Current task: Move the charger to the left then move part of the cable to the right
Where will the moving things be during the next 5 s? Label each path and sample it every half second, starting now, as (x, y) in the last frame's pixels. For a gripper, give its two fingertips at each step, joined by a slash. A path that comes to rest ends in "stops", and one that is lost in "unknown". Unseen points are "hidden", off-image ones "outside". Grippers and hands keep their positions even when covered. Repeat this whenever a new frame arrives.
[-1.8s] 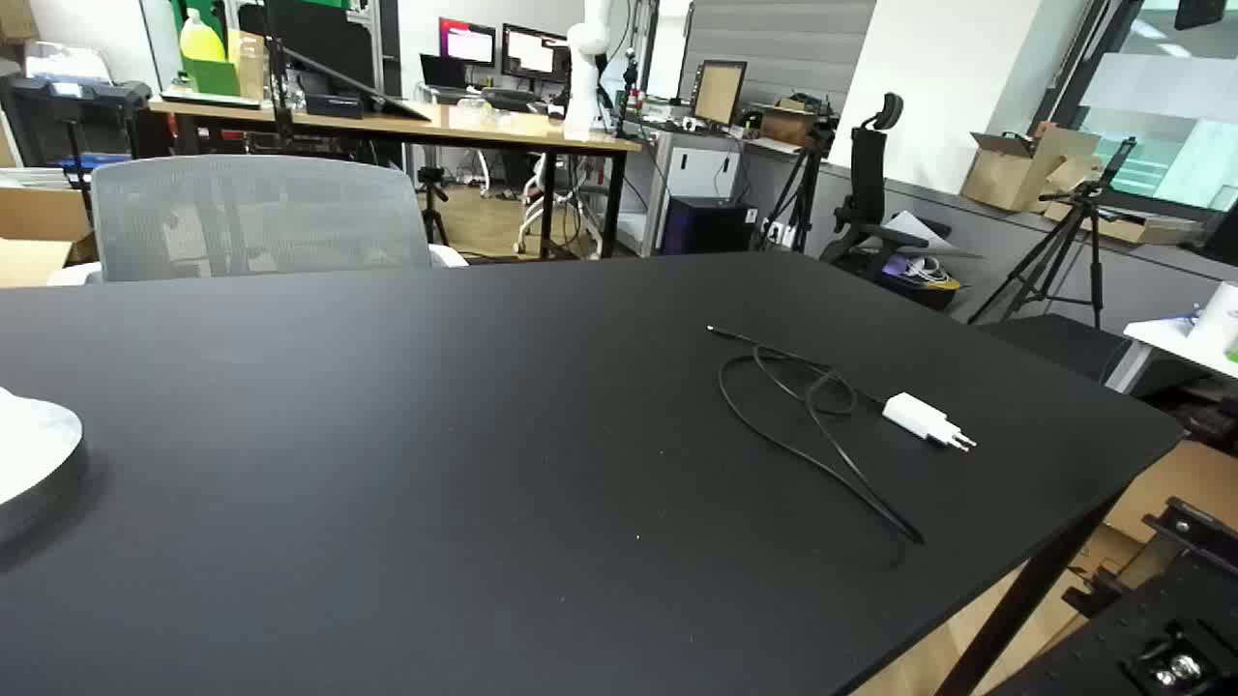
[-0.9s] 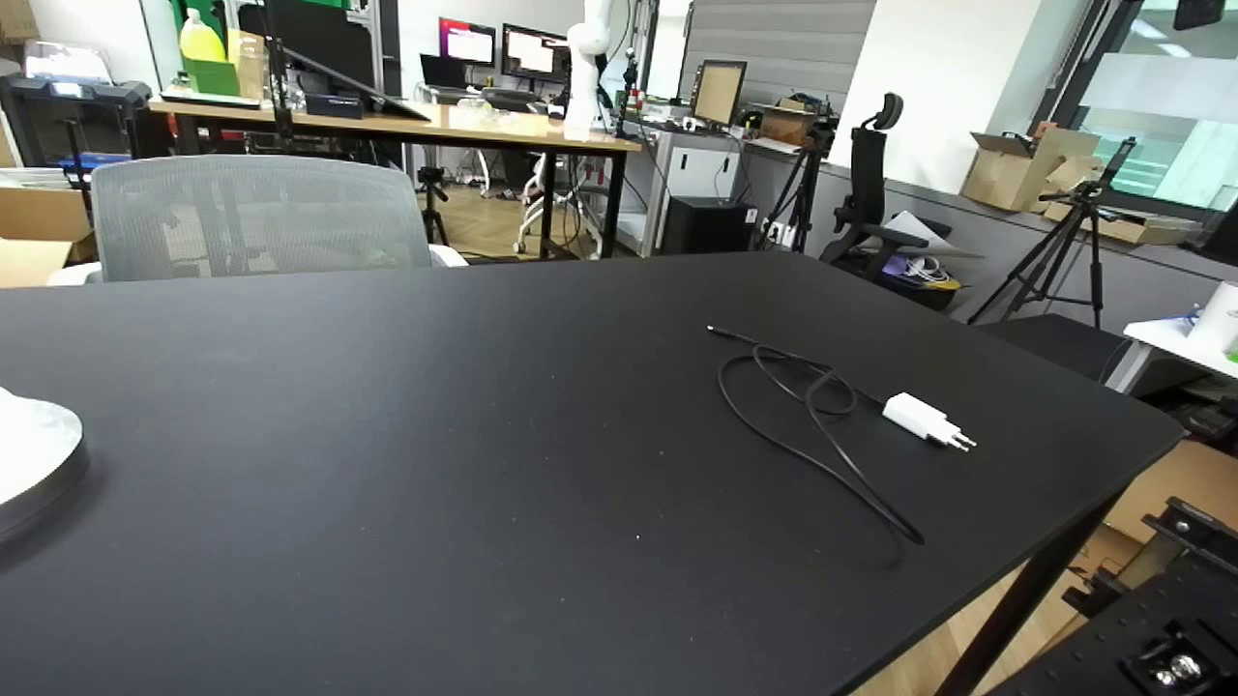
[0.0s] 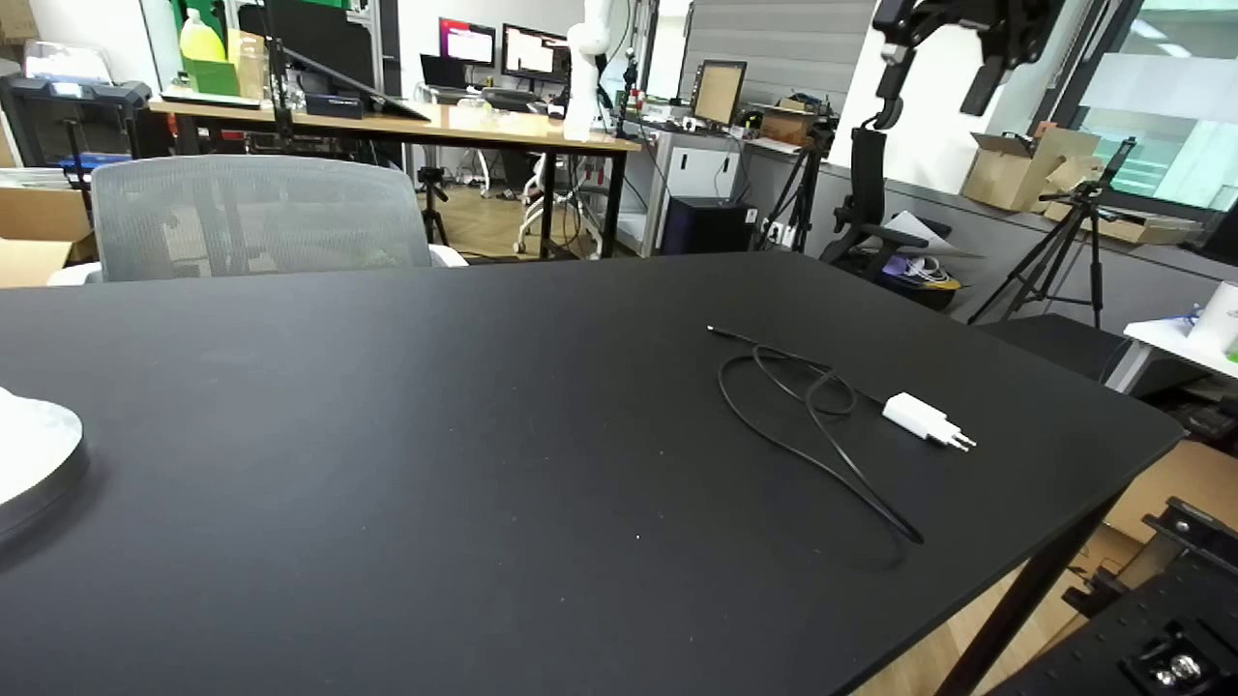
white charger plug: (925, 421) (925, 421) (925, 421) (925, 421) (925, 421) (925, 421) (925, 421) (910, 414) (865, 370) (808, 332) (745, 311)
black charging cable: (811, 418) (811, 418) (811, 418) (811, 418) (811, 418) (811, 418) (811, 418) (804, 416) (797, 383) (784, 352) (766, 331)
gripper: (964, 115)/(886, 101) (865, 203)/(783, 176) (868, 224)/(788, 200) (856, 313)/(778, 293) (809, 319)/(737, 303) (784, 327)/(715, 313) (772, 358)/(708, 346) (753, 366)/(723, 361) (748, 341)/(743, 341) (733, 266)/(728, 266) (704, 267)/(701, 269)

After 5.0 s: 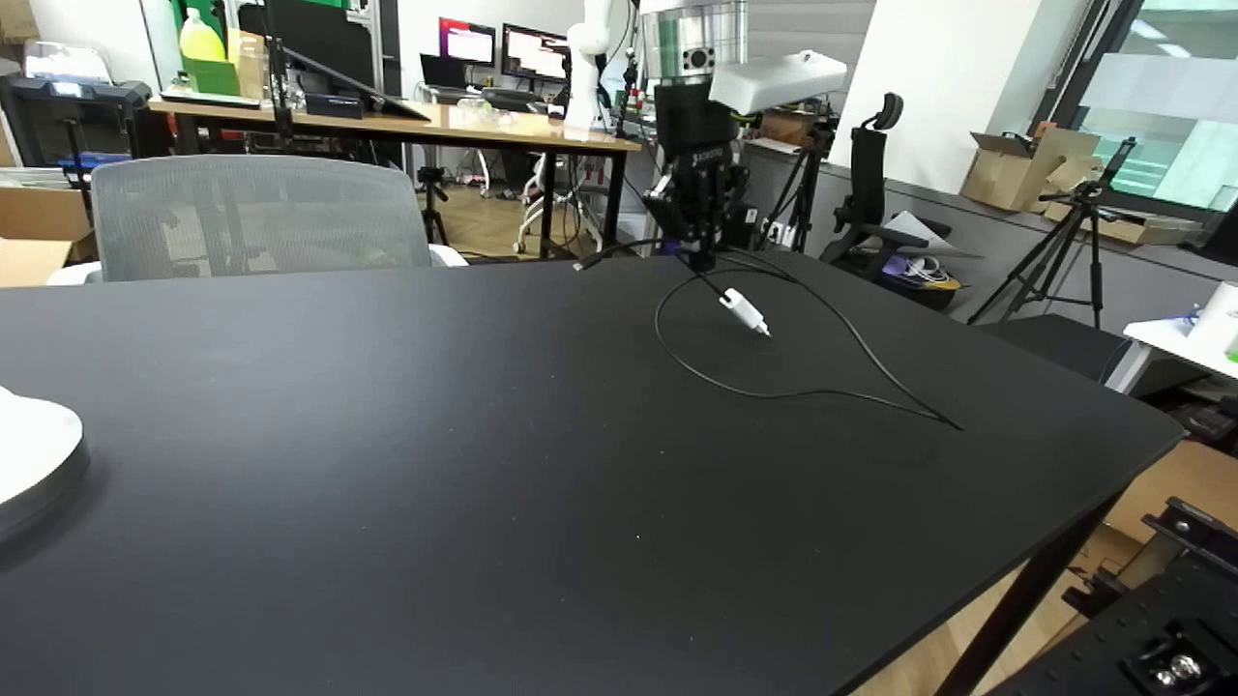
white charger plug: (745, 311) (742, 314) (706, 320) (688, 326) stops
black charging cable: (766, 331) (768, 337) (710, 344) (675, 353) (671, 360) (668, 367) (665, 373) (665, 373) (665, 373) (667, 373) (661, 361)
gripper: (704, 267)/(701, 269) (710, 278)/(707, 280) (658, 301)/(654, 303) (600, 316)/(595, 317) (603, 343)/(598, 344) (605, 345)/(598, 347) (629, 335)/(587, 345) (696, 305)/(643, 335) (735, 334)/(708, 357) (739, 348)/(734, 352) (728, 340)/(726, 342)

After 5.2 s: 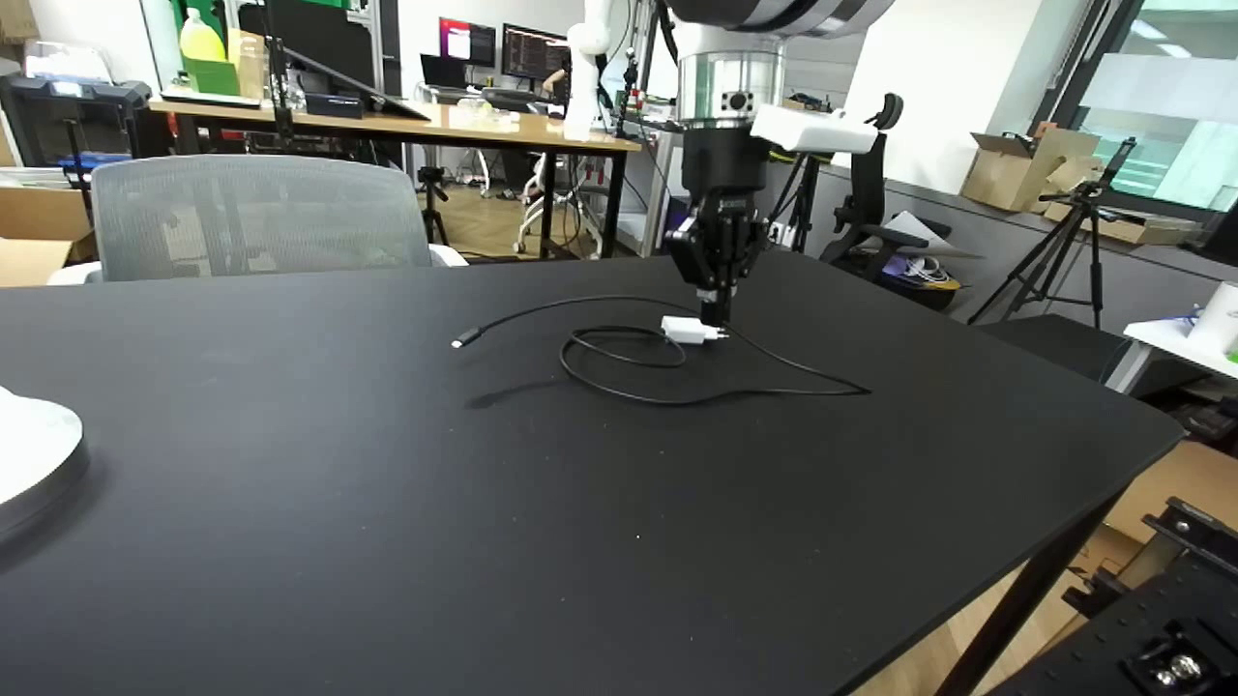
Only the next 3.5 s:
black charging cable: (658, 354) (683, 337) (748, 358) (773, 364) stops
gripper: (717, 322)/(713, 323) (738, 286)/(734, 286) (841, 329)/(837, 328) (881, 348)/(876, 345) (851, 331)/(848, 328) (833, 332)/(810, 307) (863, 309)/(803, 274) (877, 273)/(799, 258)

